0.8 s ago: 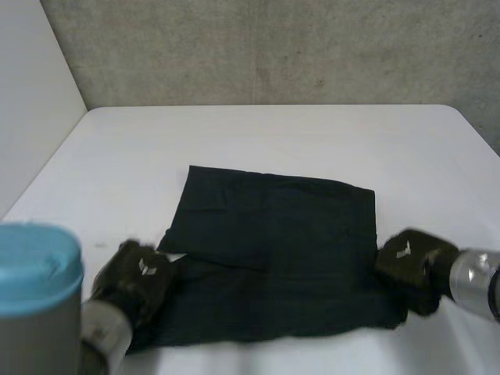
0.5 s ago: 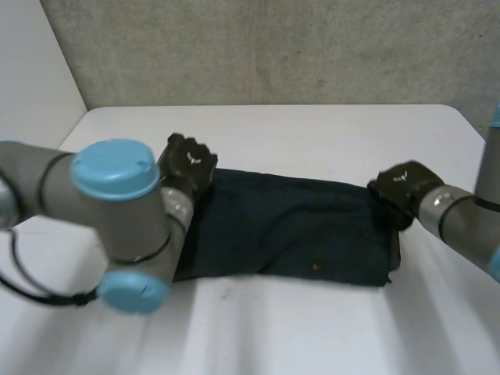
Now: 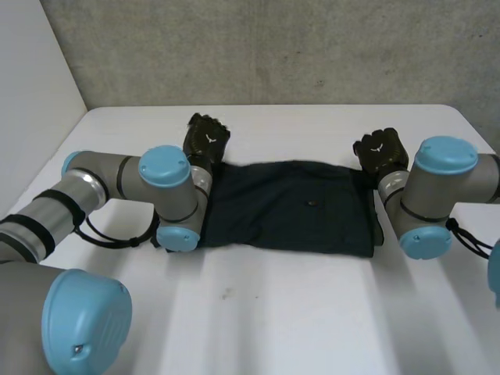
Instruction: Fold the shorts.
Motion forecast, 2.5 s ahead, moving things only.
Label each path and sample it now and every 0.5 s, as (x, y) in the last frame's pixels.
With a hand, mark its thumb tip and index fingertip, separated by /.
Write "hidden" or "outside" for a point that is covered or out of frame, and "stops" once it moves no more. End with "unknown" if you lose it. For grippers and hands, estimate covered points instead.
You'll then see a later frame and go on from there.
dark shorts: (272, 209) (270, 209) (289, 211) (285, 219) (280, 228) (277, 233)
left gloved robot hand: (220, 158)/(228, 133) (186, 177)/(206, 118) (184, 230)/(193, 159) (205, 228)/(214, 157) (226, 225)/(235, 156) (238, 224)/(248, 155)
right gloved robot hand: (366, 173)/(355, 148) (355, 234)/(344, 186) (379, 223)/(378, 191) (353, 222)/(341, 181) (327, 222)/(304, 171) (311, 222)/(282, 166)

